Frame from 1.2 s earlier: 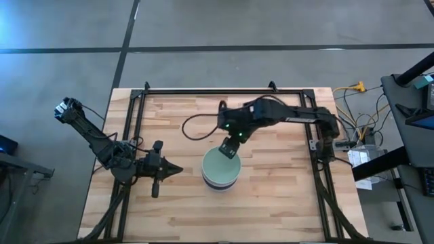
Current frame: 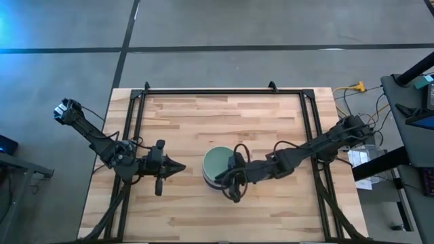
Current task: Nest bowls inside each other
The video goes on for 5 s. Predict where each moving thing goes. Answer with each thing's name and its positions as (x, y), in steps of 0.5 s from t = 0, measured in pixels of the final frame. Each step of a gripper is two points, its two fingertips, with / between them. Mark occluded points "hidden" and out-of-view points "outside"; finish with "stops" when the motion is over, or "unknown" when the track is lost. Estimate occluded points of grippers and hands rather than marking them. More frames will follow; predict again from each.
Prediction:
robot's left gripper: (186, 166)/(186, 166) (200, 167)/(200, 167) (205, 169)/(205, 169) (203, 151)/(203, 151) (175, 103)/(175, 103) (170, 111)/(170, 111) (149, 110)/(149, 110) (166, 128)/(166, 128) (171, 140)/(171, 140) stops
robot's right gripper: (215, 180)/(215, 178) (217, 172)/(217, 169) (225, 170)/(225, 168) (220, 164)/(219, 161) (286, 98)/(283, 96) (330, 108)/(328, 106) (304, 123)/(302, 121) (285, 127)/(284, 126) (280, 129)/(279, 128) stops

